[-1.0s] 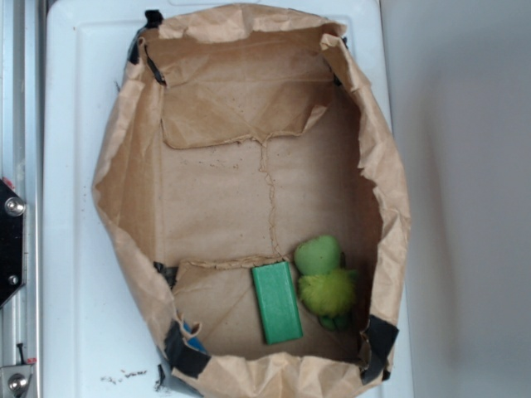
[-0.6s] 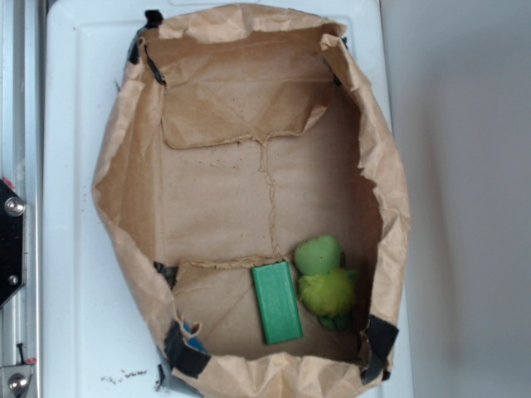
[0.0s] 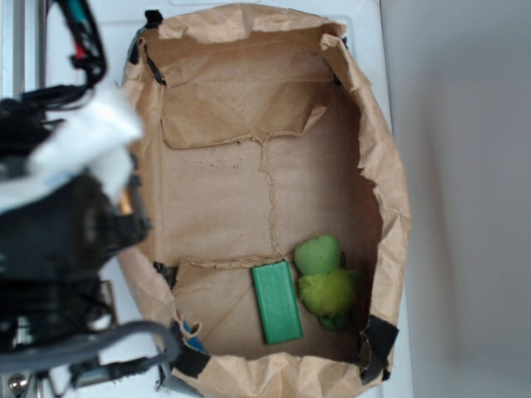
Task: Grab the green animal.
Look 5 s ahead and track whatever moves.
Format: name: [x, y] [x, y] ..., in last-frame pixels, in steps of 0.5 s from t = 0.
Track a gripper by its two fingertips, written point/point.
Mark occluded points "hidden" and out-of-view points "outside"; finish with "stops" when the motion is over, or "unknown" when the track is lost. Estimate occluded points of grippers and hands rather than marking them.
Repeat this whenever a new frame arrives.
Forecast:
green plush animal: [325, 282] [325, 282] [325, 282] [325, 282] [325, 282] [325, 282] [325, 282] [325, 282] [325, 282] [328, 287] [330, 292]
black robot gripper: [83, 240]/[129, 228] [162, 240]/[215, 235] [224, 245]/[286, 242] [281, 241]/[344, 239] [291, 221]/[357, 217] [294, 223]/[358, 221] [292, 243]/[356, 240] [290, 261]/[353, 259] [290, 261]/[353, 259] [292, 263]/[356, 266] [295, 265]/[358, 274]

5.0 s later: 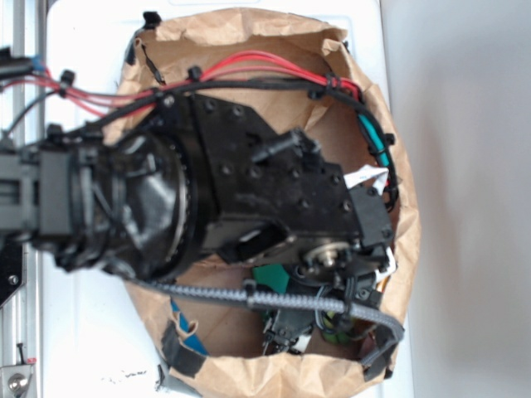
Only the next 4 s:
green plush animal: [330, 292] [338, 296] [345, 300] [349, 303] [350, 304] [320, 301] [298, 261] [291, 219] [281, 186]
green rectangular block: [277, 303] [277, 305] [278, 307] [271, 309] [261, 310] [243, 309] stops
black robot gripper: [295, 265]/[358, 274] [302, 269]/[367, 279] [310, 272]/[375, 284] [319, 274]/[376, 286] [328, 275]/[373, 285] [304, 269]/[344, 277] [280, 229]/[321, 236] [270, 188]/[312, 192] [257, 156]/[302, 156]

